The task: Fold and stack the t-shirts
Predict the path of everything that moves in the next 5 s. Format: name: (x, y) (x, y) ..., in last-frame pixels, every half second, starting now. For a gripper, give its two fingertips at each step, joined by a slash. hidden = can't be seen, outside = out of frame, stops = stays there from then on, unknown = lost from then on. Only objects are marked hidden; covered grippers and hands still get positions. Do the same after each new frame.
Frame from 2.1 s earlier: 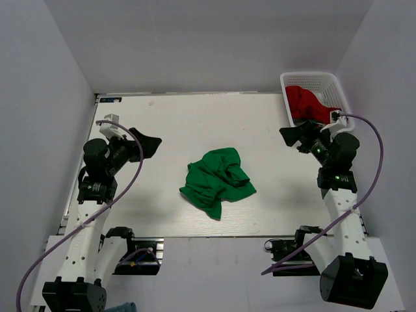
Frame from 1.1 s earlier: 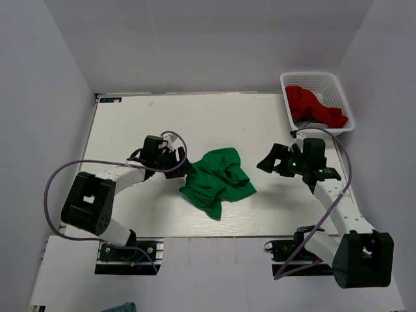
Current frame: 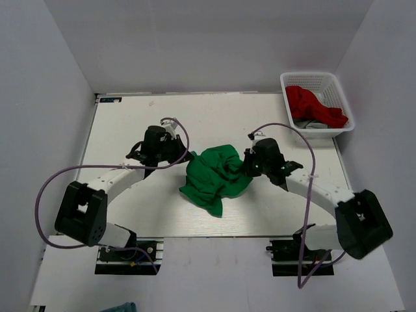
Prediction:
green t-shirt: (216, 177) (211, 159) (210, 149) (217, 158) (217, 167) (216, 166) (216, 166) (216, 166) (206, 157) (201, 151) (201, 150)
robot's left gripper: (193, 157)/(193, 157) (174, 120)/(174, 120) (127, 112)/(127, 112) (135, 99)/(135, 99) (140, 148)/(158, 139) (159, 139)/(177, 132) (176, 133)/(193, 128) (181, 130)/(197, 124) (153, 134)/(168, 124) (144, 132)/(158, 121) (138, 140)/(154, 127)
robot's right gripper: (241, 169)/(241, 169) (258, 137)/(258, 137) (283, 126)/(283, 126) (271, 89)/(271, 89) (228, 115)/(246, 112) (240, 153)/(259, 154) (254, 166)/(274, 170) (257, 169)/(275, 173) (247, 153)/(265, 156) (237, 142)/(254, 144) (244, 145)/(262, 148)

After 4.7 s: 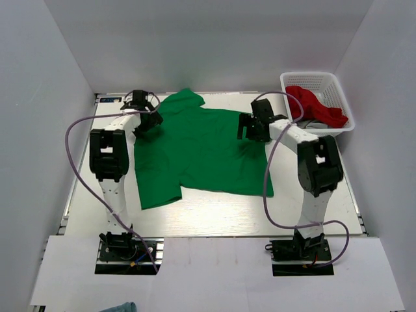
green t-shirt: (201, 150) (201, 150) (201, 150) (201, 150) (201, 150) (201, 150) (201, 150) (202, 147) (202, 139) (202, 133) (202, 132)
robot's left gripper: (144, 135)/(158, 124) (138, 164)/(154, 151) (139, 204)/(153, 188) (141, 211)/(147, 203) (142, 204)/(146, 198) (144, 197)/(144, 197) (144, 199)/(144, 199) (149, 173)/(149, 173) (152, 138)/(152, 138) (156, 117)/(156, 117) (155, 120)/(155, 120)
robot's right gripper: (239, 137)/(257, 140) (242, 158)/(260, 162) (248, 170)/(265, 177) (255, 162)/(273, 168) (262, 184)/(281, 190) (261, 201)/(277, 207) (265, 202)/(267, 203) (262, 185)/(262, 185) (264, 152)/(264, 152) (268, 135)/(268, 135) (270, 149)/(270, 149)

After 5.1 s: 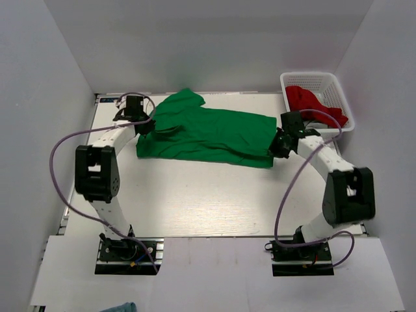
green t-shirt: (202, 133) (205, 143) (204, 145) (203, 138) (202, 134) (202, 133) (201, 137) (197, 154) (197, 161) stops
robot's left gripper: (152, 127)/(152, 127) (138, 165)/(138, 165) (139, 168)/(139, 168) (142, 137)/(142, 137) (146, 121)/(151, 116) (143, 134)/(159, 122) (149, 152)/(164, 140) (136, 181)/(151, 168) (143, 173)/(159, 160) (167, 178)/(183, 168) (178, 160)/(180, 159)
robot's right gripper: (269, 154)/(269, 154) (272, 190)/(272, 190) (271, 190)/(271, 190) (270, 164)/(270, 164) (268, 144)/(276, 148) (257, 143)/(274, 149) (249, 157)/(265, 163) (254, 173)/(270, 179) (250, 179)/(267, 182) stops

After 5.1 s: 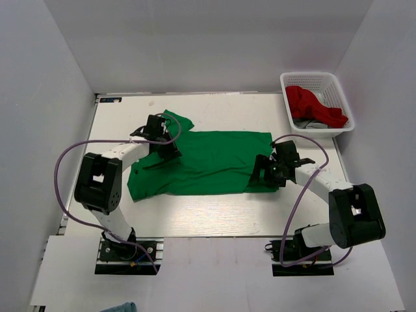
robot's left gripper: (177, 157)/(181, 155) (168, 150)/(186, 148) (159, 165)/(178, 160) (159, 169)/(177, 164) (161, 144)/(180, 139) (161, 120)/(180, 115) (162, 114)/(179, 110) (166, 116)/(177, 114) (169, 113)/(169, 113) (155, 113)/(155, 113) (151, 113)/(151, 113)
robot's right gripper: (250, 181)/(267, 184) (249, 179)/(266, 182) (254, 182)/(271, 186) (256, 183)/(274, 188) (260, 187)/(279, 192) (268, 165)/(287, 170) (271, 149)/(291, 156) (272, 151)/(292, 157) (267, 149)/(286, 155) (257, 129)/(275, 135) (256, 117)/(272, 121)

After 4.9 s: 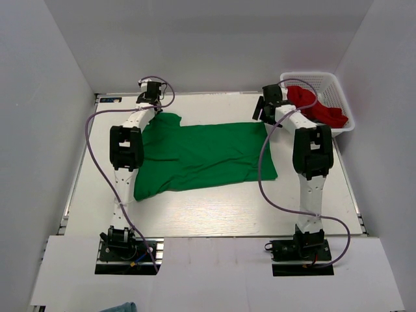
green t-shirt: (200, 155) (200, 155) (200, 155) (198, 157) (201, 165) (202, 166) (202, 167) (202, 167) (203, 156) (203, 161) (202, 164)
robot's left gripper: (151, 113)/(151, 113) (150, 113)/(150, 113) (150, 116)/(150, 116) (144, 120)/(144, 120) (140, 149)/(140, 149) (140, 174)/(140, 174) (129, 183)/(144, 167) (147, 170)/(162, 157) (159, 128)/(173, 117) (197, 105)/(207, 96) (198, 102)/(209, 94)
robot's right gripper: (258, 120)/(275, 125) (258, 121)/(265, 123) (262, 124)/(262, 124) (263, 122)/(263, 122) (267, 127)/(267, 127) (271, 131)/(271, 131) (270, 146)/(289, 151) (244, 143)/(260, 147) (239, 172)/(255, 175) (205, 219)/(217, 209) (201, 227)/(211, 214)

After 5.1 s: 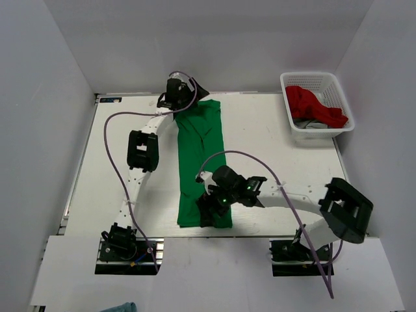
green t-shirt: (202, 164) (202, 164) (202, 164) (202, 164) (202, 164) (202, 162) (201, 150) (201, 141) stops
robot's left gripper: (196, 101)/(208, 92) (172, 107)/(189, 103) (168, 210)/(184, 203) (173, 220)/(185, 215) (179, 223)/(185, 221) (181, 217)/(181, 217) (188, 186)/(188, 186) (185, 152)/(185, 152) (181, 143)/(181, 143) (182, 146)/(182, 146) (171, 125)/(188, 117)
robot's right gripper: (200, 225)/(210, 212) (211, 214)/(224, 204) (224, 225)/(239, 220) (221, 222)/(233, 220) (223, 224)/(229, 223) (225, 219)/(225, 219) (222, 187)/(222, 187) (226, 153)/(226, 153) (219, 142)/(219, 142) (216, 140)/(216, 140) (209, 124)/(224, 124)

